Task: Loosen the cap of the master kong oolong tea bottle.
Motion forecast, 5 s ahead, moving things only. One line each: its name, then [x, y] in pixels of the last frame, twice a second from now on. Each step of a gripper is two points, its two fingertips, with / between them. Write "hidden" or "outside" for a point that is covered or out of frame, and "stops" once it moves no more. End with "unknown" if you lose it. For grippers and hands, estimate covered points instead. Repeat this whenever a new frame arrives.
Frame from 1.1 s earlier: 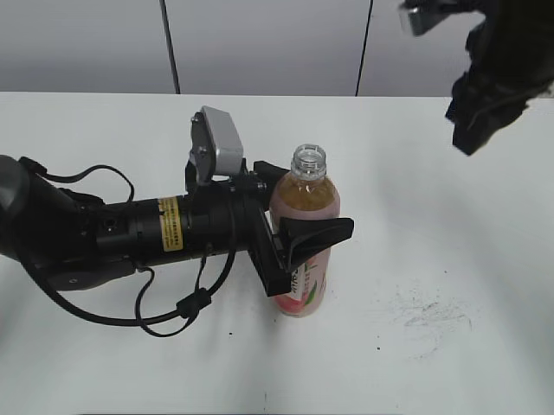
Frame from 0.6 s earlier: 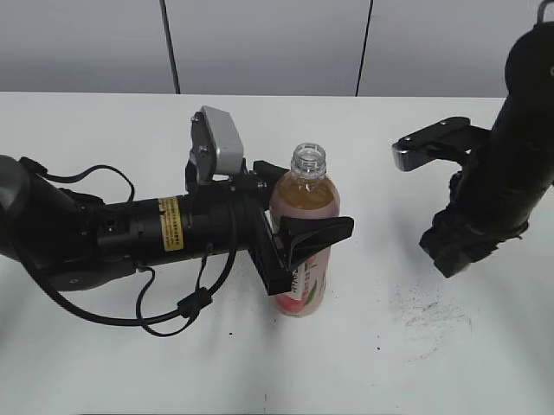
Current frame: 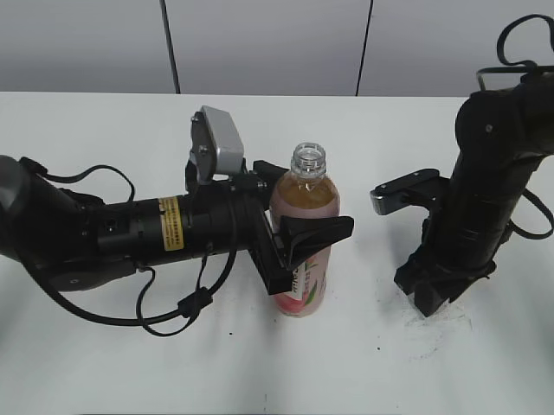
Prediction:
robot's left gripper: [330, 191]/[347, 222] [330, 191]/[347, 221] [321, 172]/[347, 208] [321, 119]/[351, 157] outside/[347, 35] outside/[188, 18] outside/[33, 281] outside stops
robot's right gripper: [424, 306]/[441, 295] [412, 307]/[452, 290] [420, 289]/[459, 271] [420, 288]/[460, 270] [422, 289]/[461, 272] [426, 295]/[466, 278] [461, 262]/[506, 244] outside outside stops

